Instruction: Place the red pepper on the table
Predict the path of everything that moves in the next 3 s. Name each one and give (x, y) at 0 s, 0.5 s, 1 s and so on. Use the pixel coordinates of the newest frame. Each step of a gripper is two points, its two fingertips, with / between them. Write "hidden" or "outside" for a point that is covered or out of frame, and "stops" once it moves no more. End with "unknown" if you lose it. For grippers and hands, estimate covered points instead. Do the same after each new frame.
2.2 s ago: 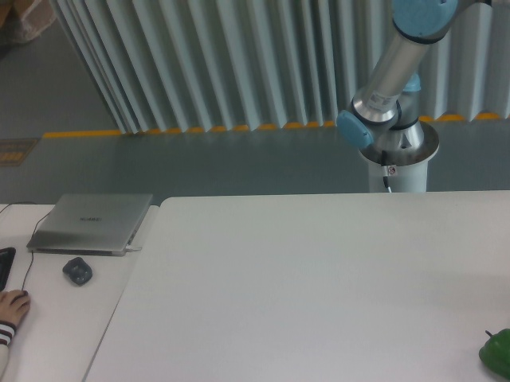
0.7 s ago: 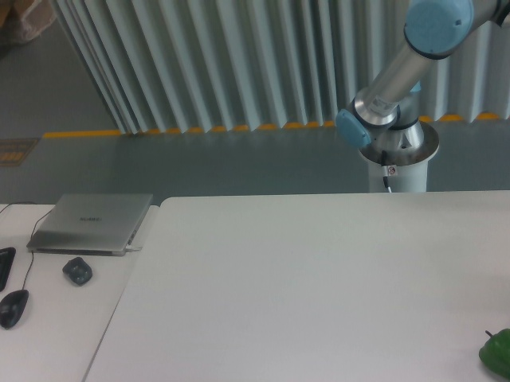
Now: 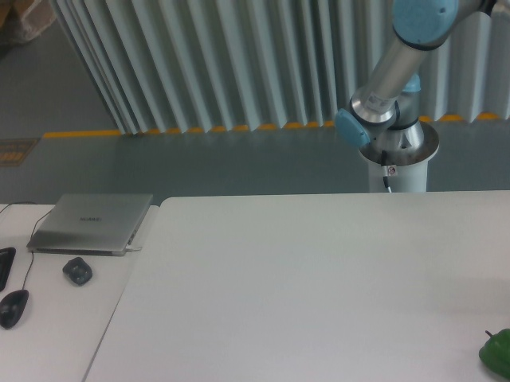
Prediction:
red bell pepper: hidden hidden (473, 283) (470, 292) (471, 291) (472, 297) (472, 298)
gripper: outside outside (477, 281)/(472, 279) (477, 302)/(470, 299) (498, 303)/(453, 283) outside/(477, 259) outside

